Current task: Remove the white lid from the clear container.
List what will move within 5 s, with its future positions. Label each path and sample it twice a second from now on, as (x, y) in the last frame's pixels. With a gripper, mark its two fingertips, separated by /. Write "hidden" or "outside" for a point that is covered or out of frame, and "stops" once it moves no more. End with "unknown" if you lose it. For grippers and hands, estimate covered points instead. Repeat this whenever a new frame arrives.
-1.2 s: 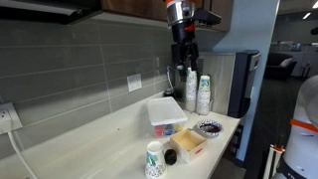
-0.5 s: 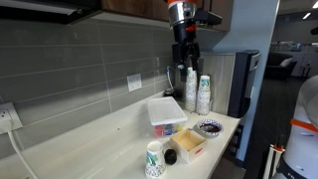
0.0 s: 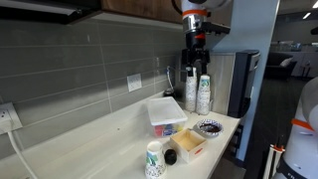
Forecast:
white plastic lid: (165, 110) (165, 110) (165, 110) (165, 110) (165, 110) (165, 110) (165, 110) (164, 109) (163, 108) (160, 106) (156, 105)
gripper: (204, 74)/(192, 77) (198, 84)/(184, 82) (190, 94)/(176, 92) (191, 104)/(177, 102) (191, 109)/(178, 106) (189, 111)/(176, 108) (186, 114)/(177, 111) (182, 112)/(178, 111) (180, 109)/(177, 108) (178, 103)/(175, 102) (172, 98)/(169, 98)

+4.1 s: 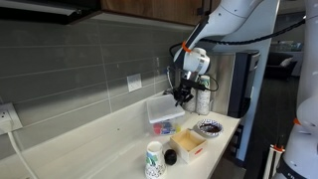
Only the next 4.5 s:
white plastic lid: (163, 107) (159, 106) (155, 105) (151, 107) (146, 114) (143, 118) stops
gripper: (180, 107)/(177, 106) (177, 102)/(174, 101) (171, 99)/(168, 98) (167, 106)/(163, 105) (161, 112)/(157, 112) (163, 114)/(157, 114) (167, 109)/(153, 109) (171, 100)/(158, 99) (180, 96)/(166, 95) (187, 96)/(173, 94)

